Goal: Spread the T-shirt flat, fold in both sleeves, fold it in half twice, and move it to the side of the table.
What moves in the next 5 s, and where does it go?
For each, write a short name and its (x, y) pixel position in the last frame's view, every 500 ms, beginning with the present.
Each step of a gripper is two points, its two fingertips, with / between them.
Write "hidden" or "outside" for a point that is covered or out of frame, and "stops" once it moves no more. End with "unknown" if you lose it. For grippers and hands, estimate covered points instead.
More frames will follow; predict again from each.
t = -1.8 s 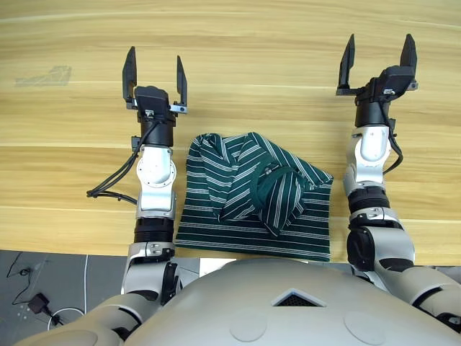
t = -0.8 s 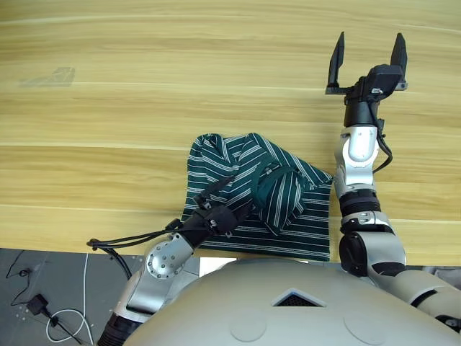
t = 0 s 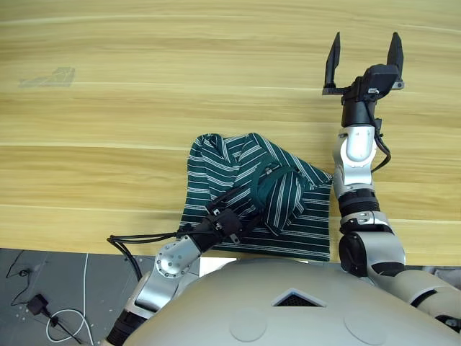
green striped T-shirt: (253, 200) (253, 200) (253, 200) (253, 199) (252, 197) (252, 196) (252, 195) (256, 157) (259, 138) (262, 120) (264, 107)
left gripper: (246, 185)/(264, 213) (248, 190)/(258, 205) (249, 169)/(257, 181) (250, 148)/(257, 156) (246, 133)/(254, 140) (245, 128)/(253, 135) (243, 126)/(251, 134) (205, 58)/(209, 66) (219, 95)/(221, 103) (233, 132)/(233, 140) (244, 165)/(242, 174)
right gripper: (339, 32)/(395, 32) (337, 32)/(394, 32) (317, 94)/(361, 77) (296, 155)/(328, 122) (284, 182)/(310, 148) (281, 182)/(297, 160) (287, 174)/(296, 172) (317, 76)/(320, 66) (307, 95)/(309, 87) (297, 115)/(298, 108) (288, 140)/(289, 132)

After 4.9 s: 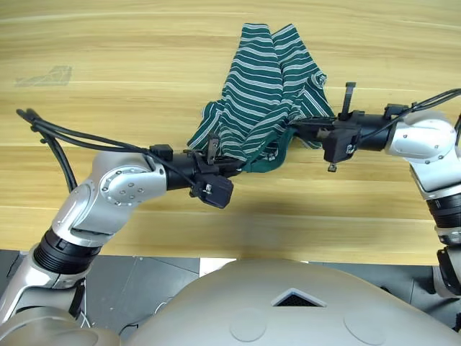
green striped T-shirt: (264, 105) (261, 118) (259, 126) (257, 127) (248, 129) (239, 131) (238, 134) (244, 146) (251, 160) (254, 160) (255, 159)
left gripper: (243, 162)/(242, 169) (246, 174)/(242, 192) (233, 130)/(237, 166) (203, 31)/(227, 88) (199, 46)/(215, 96) (195, 61)/(203, 104) (209, 81)/(215, 119) (206, 113)/(210, 148) (210, 132)/(212, 167) (221, 108)/(226, 149) (230, 4)/(243, 61)
right gripper: (290, 130)/(290, 124) (283, 176)/(286, 163) (286, 175)/(294, 152) (302, 119)/(316, 84) (310, 120)/(320, 87) (318, 120)/(325, 91) (311, 143)/(315, 115) (323, 165)/(325, 137) (326, 174)/(327, 145) (317, 130)/(324, 96) (296, 55)/(317, 26)

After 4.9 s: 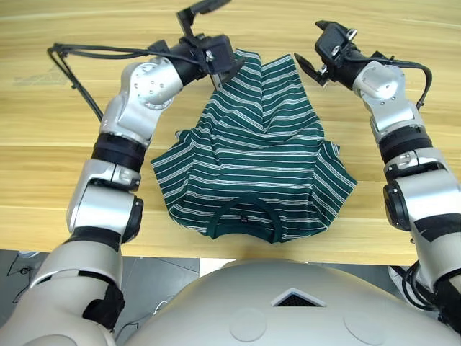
green striped T-shirt: (254, 160) (256, 156) (258, 151) (255, 146) (240, 137) stops
left gripper: (232, 0)/(246, 59) (222, 18)/(233, 69) (211, 36)/(219, 80) (194, 48)/(203, 85) (142, 34)/(172, 67) (88, 64)/(140, 75) (126, 174)/(152, 160) (145, 176)/(164, 167) (142, 171)/(151, 167) (136, 160)/(140, 158) (162, 154)/(166, 154)
right gripper: (294, 53)/(316, 23) (304, 65)/(324, 36) (313, 77)/(332, 48) (332, 69)/(357, 47) (372, 0)/(428, 0) (378, 0)/(435, 0) (408, 0)/(460, 0) (408, 0)/(460, 0) (404, 0)/(460, 0) (397, 0)/(454, 0) (392, 0)/(449, 0)

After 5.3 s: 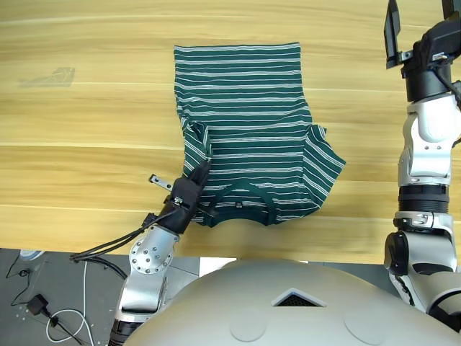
left gripper: (205, 161)/(210, 163) (204, 165)/(213, 170) (141, 134)/(155, 136) (78, 103)/(97, 101) (99, 113)/(116, 111) (113, 120)/(129, 119) (126, 121)/(142, 121) (132, 121)/(147, 123) (126, 117)/(140, 123) (121, 113)/(134, 124) (151, 161)/(155, 172)
right gripper: (393, 0)/(449, 0) (398, 1)/(453, 0) (373, 86)/(407, 81) (348, 170)/(362, 162) (328, 169)/(344, 160) (333, 166)/(339, 161) (309, 166)/(315, 161) (301, 158)/(312, 146) (316, 138)/(341, 110) (331, 119)/(371, 73) (334, 159)/(350, 124)

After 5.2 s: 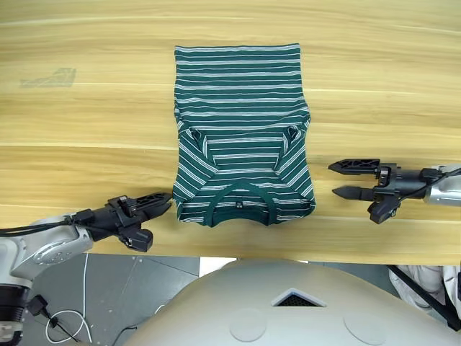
green striped T-shirt: (242, 135) (242, 135) (242, 135) (242, 135) (242, 135) (243, 139) (244, 145) (244, 159) (239, 153) (233, 120) (230, 111)
left gripper: (172, 195)/(171, 205) (185, 190)/(182, 200) (185, 194)/(183, 200) (185, 193)/(182, 200) (186, 192)/(183, 199) (182, 194)/(180, 200) (175, 196)/(175, 203) (167, 209)/(168, 216) (158, 170)/(160, 177) (146, 75)/(152, 83) (130, 40)/(145, 50)
right gripper: (332, 190)/(328, 167) (315, 194)/(313, 169) (308, 200)/(308, 170) (305, 205)/(304, 173) (305, 204)/(304, 183) (311, 201)/(309, 187) (321, 196)/(319, 185) (330, 199)/(328, 190) (325, 161)/(324, 152) (312, 80)/(316, 70) (320, 57)/(330, 46)

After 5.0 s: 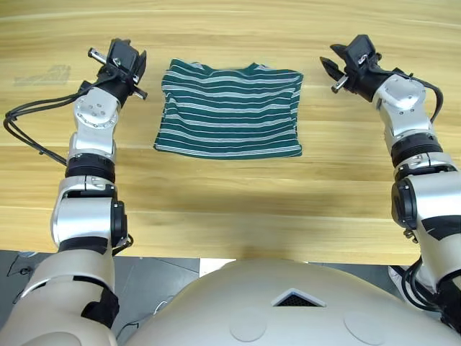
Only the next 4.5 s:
green striped T-shirt: (230, 111) (230, 111) (247, 104) (275, 109) (276, 121) (274, 124) (272, 128) (249, 143) stops
left gripper: (130, 40)/(145, 50) (74, 7)/(122, 8) (86, 0)/(137, 4) (103, 0)/(148, 14) (114, 0)/(158, 22) (226, 110)/(241, 136) (259, 148)/(264, 174) (218, 155)/(224, 183) (199, 145)/(210, 175) (197, 181)/(196, 201)
right gripper: (320, 57)/(330, 46) (285, 74)/(291, 61) (288, 86)/(293, 69) (318, 123)/(319, 112) (285, 178)/(284, 166) (307, 81)/(314, 65) (326, 15)/(340, 1) (325, 35)/(339, 19) (318, 121)/(327, 105) (311, 189)/(310, 180)

